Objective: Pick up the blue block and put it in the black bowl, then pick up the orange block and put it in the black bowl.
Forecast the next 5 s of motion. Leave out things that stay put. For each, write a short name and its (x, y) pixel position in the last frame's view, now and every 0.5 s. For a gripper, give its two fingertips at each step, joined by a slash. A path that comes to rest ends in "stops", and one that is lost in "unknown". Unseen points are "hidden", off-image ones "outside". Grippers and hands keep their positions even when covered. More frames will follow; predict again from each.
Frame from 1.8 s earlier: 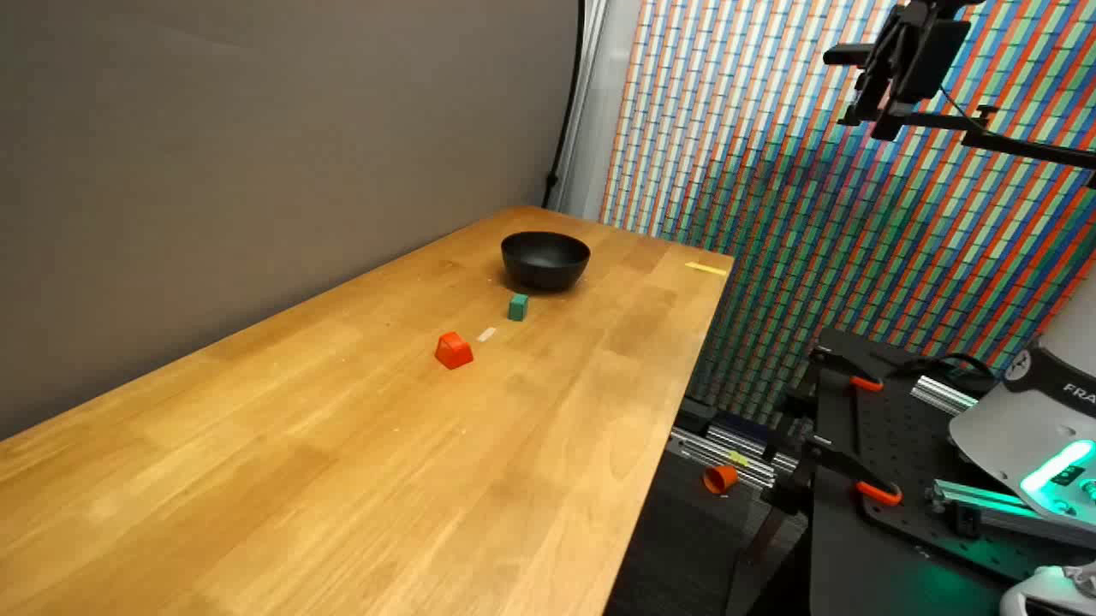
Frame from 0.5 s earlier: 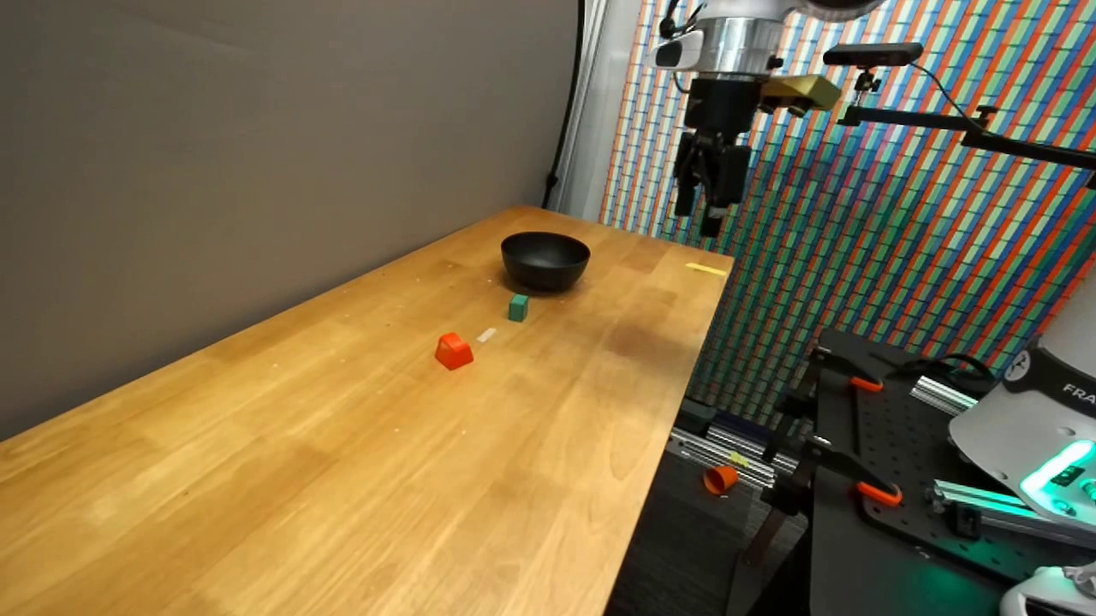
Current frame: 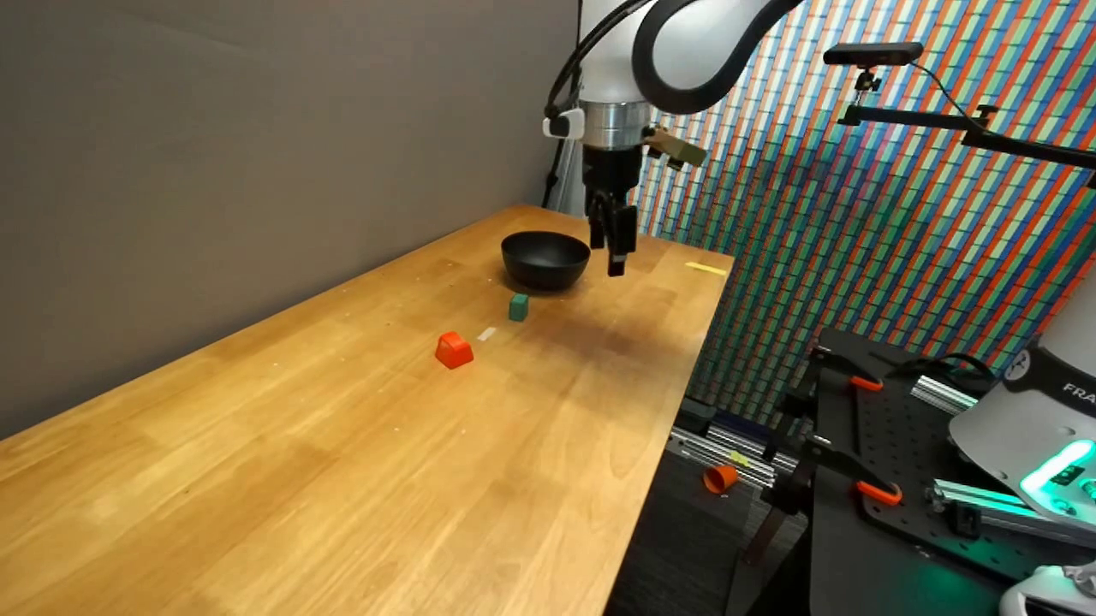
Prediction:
teal block: (517, 308) (517, 308) (517, 308) (517, 308) (517, 305) (520, 253) (548, 213) (534, 255) (529, 265) stops
gripper: (600, 248)/(618, 273) (534, 273)/(545, 301) (509, 284)/(516, 308) (520, 285)/(526, 305) (525, 296)/(527, 307) (516, 252)/(517, 263) (559, 199)/(557, 212) (579, 207)/(574, 236) (591, 211)/(585, 243) (592, 223)/(585, 253) (587, 231)/(582, 260)

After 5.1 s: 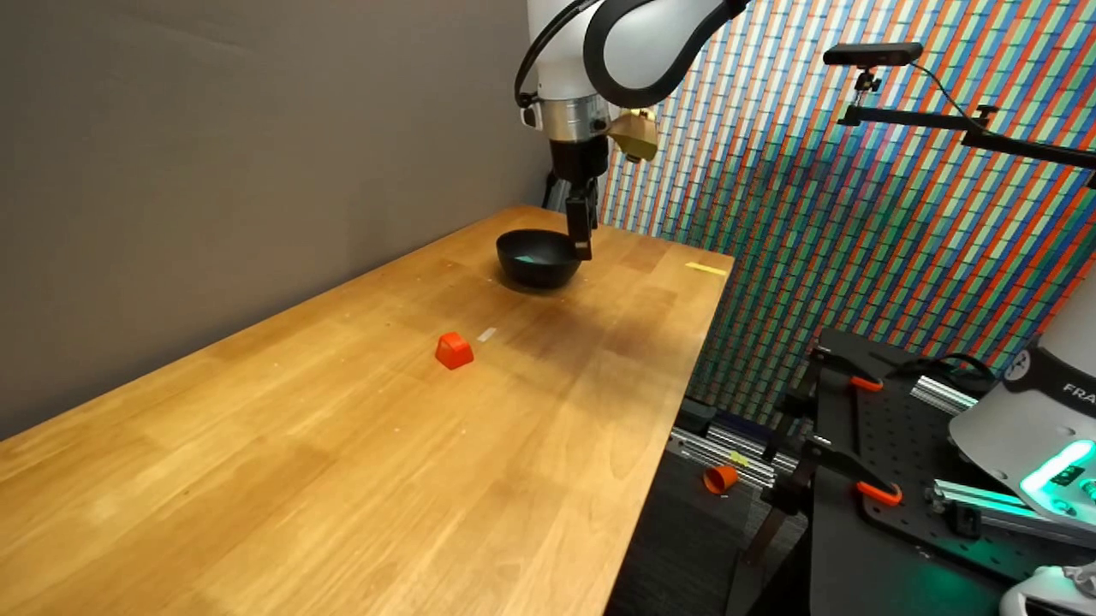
orange block: (454, 351) (454, 351) (454, 351) (454, 351) (454, 351) (452, 352) (449, 349) (469, 268) (514, 205) (532, 203) (549, 200)
gripper: (590, 228)/(585, 258) (589, 228)/(584, 257) (564, 249)/(562, 279) (516, 283)/(517, 316) (476, 316)/(481, 351) (455, 334)/(464, 367) (455, 342)/(461, 360) (477, 261)/(479, 278) (522, 201)/(522, 217) (551, 189)/(551, 204) (556, 196)/(557, 212)

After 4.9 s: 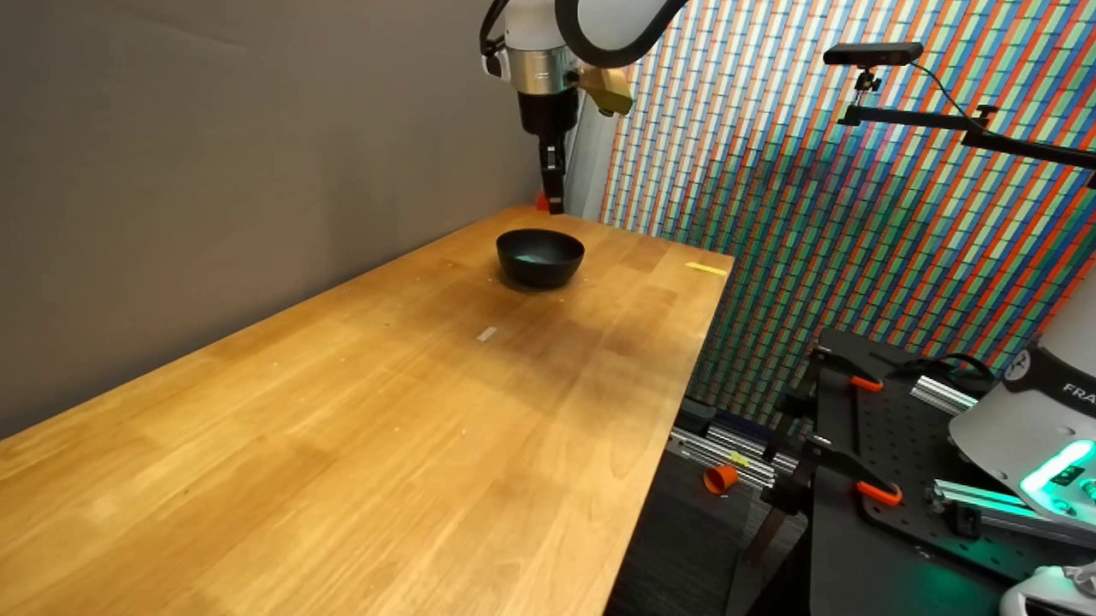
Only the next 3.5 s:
orange block: (548, 200) (555, 197) (559, 195) (563, 192) (547, 256) hidden hidden hidden
gripper: (556, 195)/(557, 212) (563, 192)/(563, 208) (572, 186)/(571, 202) (573, 185)/(572, 201) (572, 176)/(570, 204) (570, 172)/(566, 203) (603, 157)/(604, 180) (678, 138)/(698, 148)

